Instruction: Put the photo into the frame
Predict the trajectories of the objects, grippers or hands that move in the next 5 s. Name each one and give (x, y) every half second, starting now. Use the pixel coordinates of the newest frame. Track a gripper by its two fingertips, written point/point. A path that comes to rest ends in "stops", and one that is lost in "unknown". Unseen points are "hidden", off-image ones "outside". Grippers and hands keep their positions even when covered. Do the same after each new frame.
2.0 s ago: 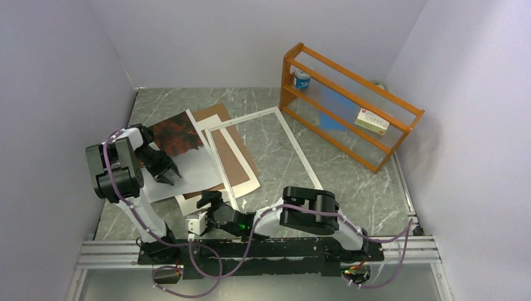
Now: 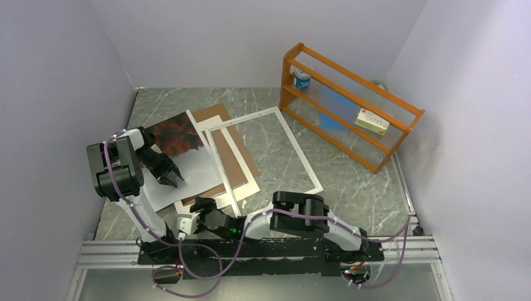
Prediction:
red and white photo print: (173, 159) (173, 156) (168, 155) (166, 148) (164, 142) (165, 135) stops
white picture frame: (261, 161) (260, 161) (259, 161) (258, 162) (255, 164) (252, 165) stops
cream mat border: (202, 165) (200, 164) (190, 164) (181, 165) stops
robot's left gripper: (177, 186)/(184, 180) (172, 183)/(183, 174) (144, 144)/(163, 130) (139, 134)/(160, 120) (133, 120)/(155, 105) (128, 127)/(151, 112) (130, 148)/(148, 129) (142, 154)/(157, 133) (163, 162)/(169, 145) (168, 159)/(169, 155) (167, 158)/(167, 158)
robot's right gripper: (193, 209)/(195, 198) (195, 203)/(195, 203) (181, 197)/(181, 197) (176, 191)/(176, 191) (173, 189)/(173, 188) (171, 183)/(171, 182) (180, 181)/(180, 181) (189, 172)/(189, 172) (189, 171)/(189, 171) (186, 174)/(186, 173) (177, 182)/(194, 155)

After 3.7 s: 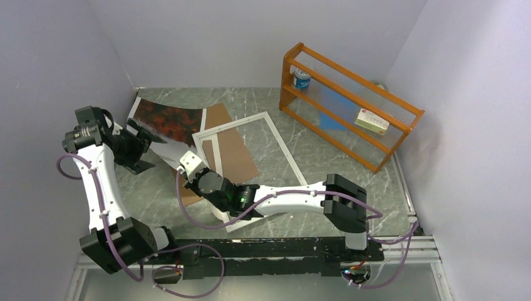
red and white photo print: (168, 134) (168, 134) (168, 134) (169, 134) (169, 133) (169, 133) (168, 133) (174, 131) (193, 124) stops
white picture frame: (250, 167) (250, 167) (250, 167) (250, 167) (250, 167) (250, 167) (250, 166) (250, 161) (250, 152) (251, 156) (251, 159)
cream mat border: (177, 168) (177, 168) (178, 168) (178, 167) (178, 167) (178, 167) (178, 167) (176, 164) (167, 155) (142, 133) (135, 109)
robot's left gripper: (154, 164)/(166, 142) (165, 160)/(169, 149) (168, 158)/(168, 158) (166, 158)/(166, 158) (167, 158)/(167, 158) (166, 161)/(166, 161) (165, 164)/(165, 164) (162, 166)/(162, 166) (145, 158)/(145, 158) (108, 141)/(108, 141) (127, 106)/(127, 106)
robot's right gripper: (190, 171)/(190, 171) (188, 172)/(188, 172) (179, 184)/(190, 167) (187, 157)/(206, 137) (208, 185)/(222, 175) (211, 195)/(217, 189) (214, 195)/(217, 193) (217, 185)/(220, 184) (217, 168)/(220, 167) (216, 176)/(219, 175) (209, 182)/(219, 178)

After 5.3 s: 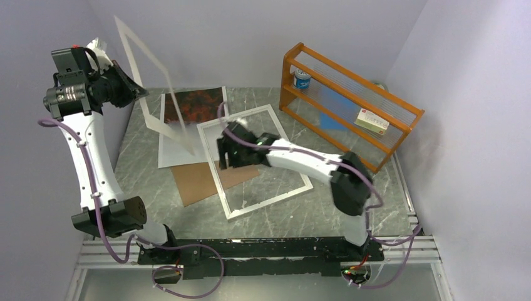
cream mat border: (156, 88) (208, 121) (235, 148) (237, 153) (239, 156) (243, 156) stops
robot's left gripper: (148, 91)/(148, 91) (205, 111)/(205, 111) (209, 164)/(209, 164) (209, 167)/(209, 167) (215, 169)/(215, 169) (217, 174)/(218, 170) (199, 183)/(212, 166) (194, 181)/(207, 170) (205, 186)/(213, 178) (209, 184)/(216, 176) (202, 182)/(212, 174)
robot's right gripper: (221, 165)/(238, 162) (285, 120)/(303, 127) (304, 153)/(316, 158) (307, 167)/(317, 169) (294, 172)/(305, 174) stops

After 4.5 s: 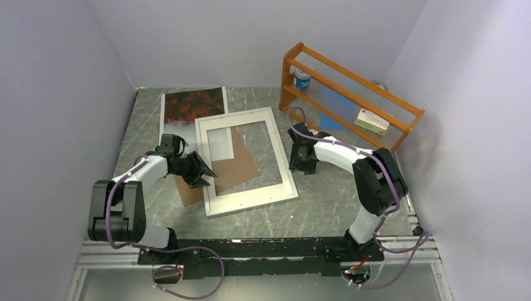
robot's left gripper: (209, 183)/(216, 176) (201, 181)/(211, 172) (194, 180)/(210, 168) (202, 181)/(215, 170) (205, 183)/(218, 173) (212, 186)/(225, 175) (193, 170)/(209, 159) (153, 148)/(166, 136) (160, 148)/(168, 137) (161, 145)/(168, 135) (167, 146)/(170, 137)
robot's right gripper: (294, 170)/(305, 172) (294, 169)/(305, 171) (291, 165)/(302, 167) (285, 171)/(296, 171) (286, 174)/(296, 174) (289, 166)/(304, 167) (284, 163)/(296, 164) (276, 153)/(288, 154) (272, 149)/(283, 150) (273, 149)/(284, 149) (275, 147)/(287, 147)

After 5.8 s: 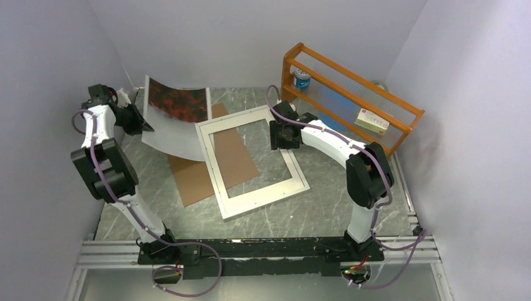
red and white photo print: (177, 120) (147, 96) (149, 100) (152, 107) (158, 115) (185, 120) (220, 121) (231, 128) (228, 131) (219, 130) (223, 128)
robot's left gripper: (153, 130)/(153, 130) (134, 98)/(134, 98) (137, 85)/(137, 85) (151, 98)/(151, 98) (159, 104)/(159, 103) (142, 96)/(159, 80) (163, 79)/(177, 80) (196, 96)/(206, 108) (205, 114)/(208, 122) (204, 121)/(204, 121) (198, 103)/(198, 103)
robot's right gripper: (275, 148)/(287, 148) (271, 136)/(291, 135) (227, 135)/(246, 118) (191, 143)/(203, 121) (197, 125)/(198, 124) (222, 117)/(222, 117) (250, 109)/(250, 109) (259, 129)/(259, 128) (263, 130)/(263, 130) (259, 141)/(268, 111) (284, 103)/(310, 93)

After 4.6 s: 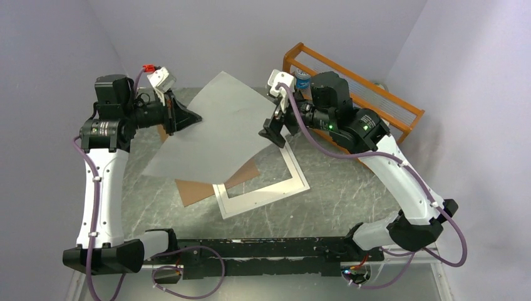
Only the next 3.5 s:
red and white photo print: (217, 130) (226, 127) (235, 124) (244, 121) (245, 122) (249, 132) (248, 147) (244, 153)
white picture frame: (250, 159) (250, 159) (250, 159) (250, 159) (243, 161) stops
cream mat border: (250, 159) (250, 159) (250, 159) (250, 159) (243, 161) stops
robot's left gripper: (201, 117)/(201, 117) (200, 101)/(200, 101) (216, 95)/(216, 95) (233, 100)/(233, 100) (234, 101)/(234, 101) (238, 106)/(238, 106) (226, 132)/(226, 132) (219, 141)/(219, 141)
robot's right gripper: (260, 132)/(273, 104) (294, 101)/(320, 97) (309, 150)/(325, 152) (307, 165)/(320, 167) (296, 170)/(310, 171) (287, 169)/(304, 171) stops

